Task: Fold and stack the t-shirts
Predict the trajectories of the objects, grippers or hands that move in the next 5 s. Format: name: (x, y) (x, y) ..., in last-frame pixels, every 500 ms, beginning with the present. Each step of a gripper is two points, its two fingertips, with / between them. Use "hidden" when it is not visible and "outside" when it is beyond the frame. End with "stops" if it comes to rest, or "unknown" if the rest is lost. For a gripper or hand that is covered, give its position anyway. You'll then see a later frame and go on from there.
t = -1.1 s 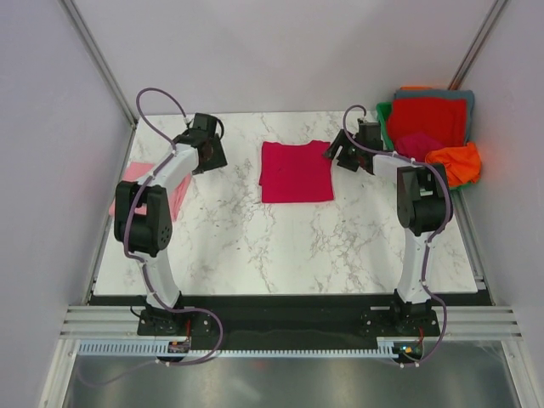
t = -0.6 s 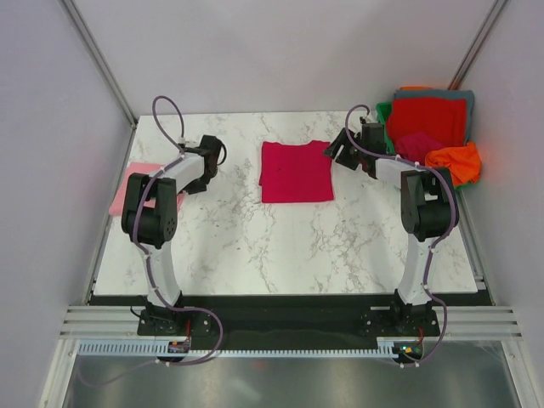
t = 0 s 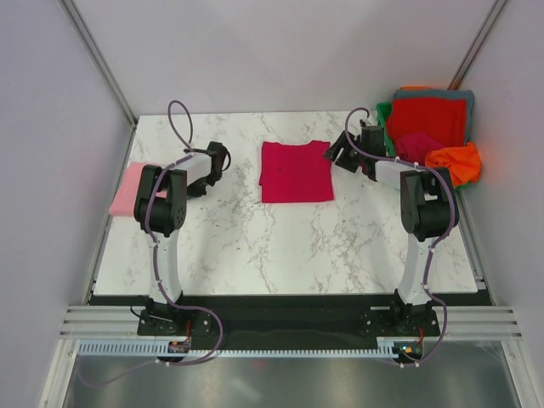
folded pink t-shirt: (151, 191) (182, 192) (199, 192) (199, 192) (199, 192) (199, 192) (199, 192) (199, 192) (199, 192) (199, 192) hidden
folded crimson t-shirt: (296, 173) (296, 173) (296, 173) (296, 173) (296, 173) (293, 174) (280, 172) (233, 166) (201, 186) (194, 191) (195, 191)
robot's left gripper: (179, 200)/(179, 200) (214, 193)/(214, 193) (233, 177)/(253, 175) (255, 167)/(272, 162) (258, 158)/(271, 153) (271, 152)/(271, 152) (257, 147)/(257, 147) (190, 148)/(190, 148) (156, 177)/(156, 177) (151, 183)/(151, 183) (154, 170)/(155, 169)
robot's right gripper: (324, 155)/(336, 162) (325, 158)/(338, 164) (326, 156)/(339, 163) (324, 150)/(333, 156) (323, 146)/(331, 151) (323, 148)/(323, 148) (311, 146)/(311, 146) (264, 139)/(264, 139) (223, 165)/(223, 165) (215, 160)/(215, 160) (215, 149)/(216, 149)

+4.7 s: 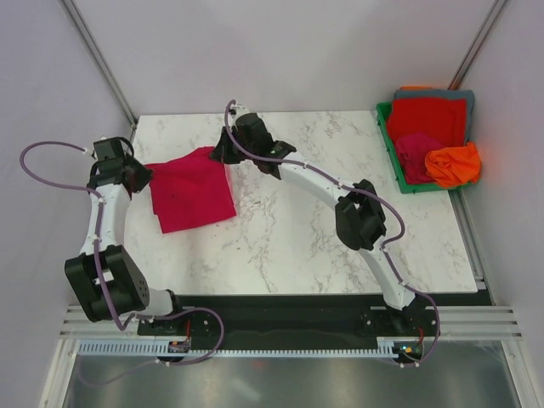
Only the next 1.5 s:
robot's left gripper: (150, 177)/(150, 177) (159, 182)/(170, 167) (152, 161)/(168, 144) (197, 185)/(215, 175)
robot's right gripper: (213, 156)/(213, 156) (217, 149)/(237, 150) (253, 155)/(274, 153) (312, 171)/(335, 171)

